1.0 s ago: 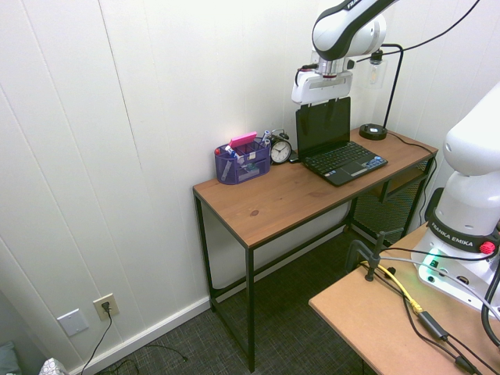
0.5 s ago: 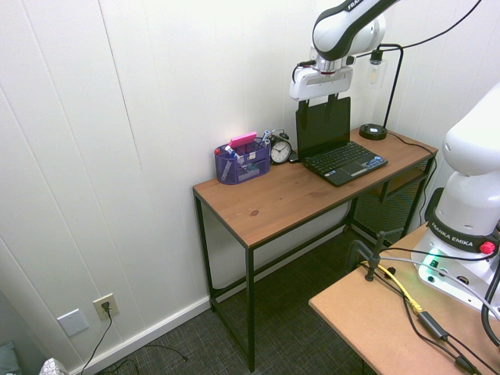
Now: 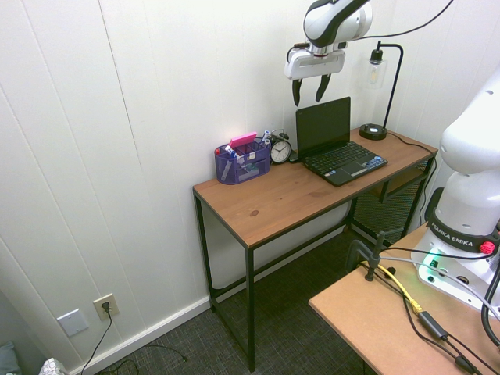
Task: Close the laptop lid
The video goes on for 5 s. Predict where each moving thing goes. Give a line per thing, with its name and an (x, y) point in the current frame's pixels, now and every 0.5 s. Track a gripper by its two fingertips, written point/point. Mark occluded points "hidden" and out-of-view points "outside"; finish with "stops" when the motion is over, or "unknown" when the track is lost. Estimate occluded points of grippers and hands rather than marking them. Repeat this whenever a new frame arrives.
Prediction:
black laptop: (335, 144) (335, 144) (335, 144) (335, 144) (335, 144) (336, 144) (337, 144) (339, 145) (341, 150) (344, 159) (345, 162)
robot gripper: (297, 105)/(318, 102) (294, 95)/(313, 91) (298, 96)/(318, 93) (303, 102)/(322, 99) (305, 108)/(324, 105) (314, 111)/(324, 109) (322, 112)/(325, 111) (335, 118)/(337, 117) (346, 125)/(348, 124) (358, 142)/(359, 141) (365, 154)/(367, 153)

